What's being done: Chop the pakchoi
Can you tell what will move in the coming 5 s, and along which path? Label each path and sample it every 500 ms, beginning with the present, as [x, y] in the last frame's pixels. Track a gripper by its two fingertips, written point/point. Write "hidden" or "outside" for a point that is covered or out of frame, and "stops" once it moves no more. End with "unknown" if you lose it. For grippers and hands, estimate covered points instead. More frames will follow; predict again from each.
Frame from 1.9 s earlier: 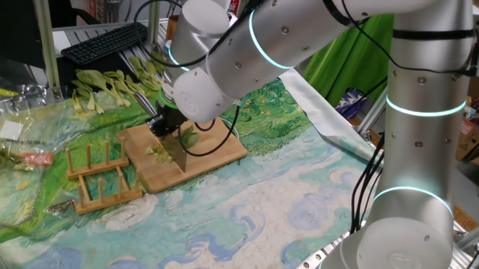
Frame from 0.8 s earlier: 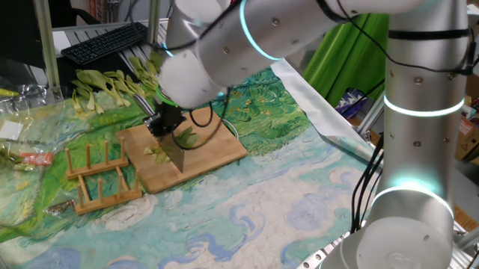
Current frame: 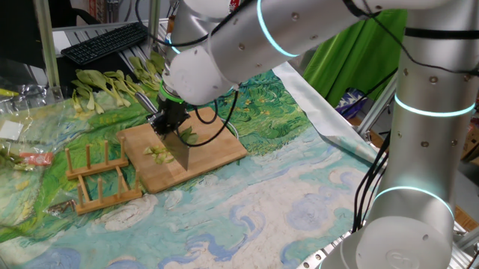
steel cleaver: [170, 140] [172, 139] [174, 138] [176, 137] [176, 136] [176, 136] [175, 136] [175, 137] [178, 137] stops
gripper: [161, 136]/[162, 136] [162, 135]/[163, 135] [164, 135]/[165, 135] [166, 133]/[166, 133] [166, 132]/[167, 132] [166, 133]/[167, 132] [166, 133]/[167, 132] [166, 133]/[166, 132] [170, 132]/[171, 132] stops

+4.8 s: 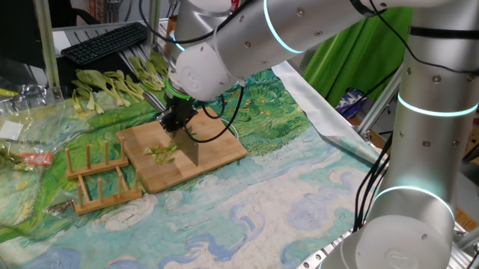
steel cleaver: [181, 138] [181, 140] [180, 142] stops

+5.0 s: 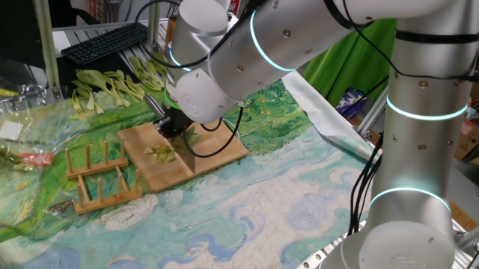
steel cleaver: [177, 144] [178, 143] [180, 140] [182, 136] [185, 133] [189, 132] [189, 134] [188, 136] stops
gripper: [170, 138]/[170, 138] [170, 138]/[171, 138] [170, 136]/[171, 136] [173, 130]/[174, 130] [177, 128]/[177, 127] [179, 127]/[179, 127] [178, 129]/[178, 129] [176, 135]/[177, 134] stops

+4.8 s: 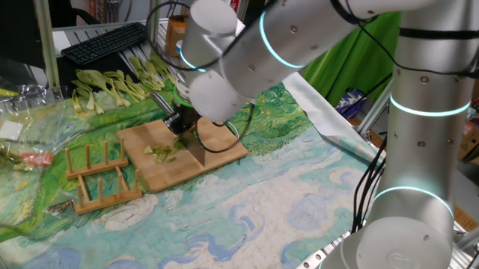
steel cleaver: [187, 140] [184, 138] [184, 138] [184, 139] [184, 140] [184, 141] [182, 140] [183, 134] [187, 131] [193, 128] [193, 130]
gripper: [178, 134]/[178, 134] [174, 132]/[175, 132] [175, 134]/[175, 133] [176, 136]/[176, 135] [176, 137]/[176, 136] [173, 137]/[174, 137] [172, 136]/[173, 136] [175, 130]/[176, 130] [182, 124]/[182, 124] [184, 125]/[184, 124] [184, 128]/[184, 128]

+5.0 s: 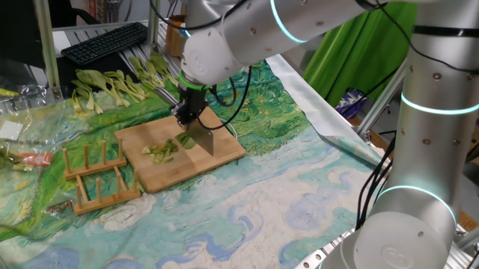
steel cleaver: [193, 130] [191, 134] [192, 135] [192, 136] [191, 136] [187, 134] [187, 135] [189, 140] [190, 139] [191, 136] [192, 133]

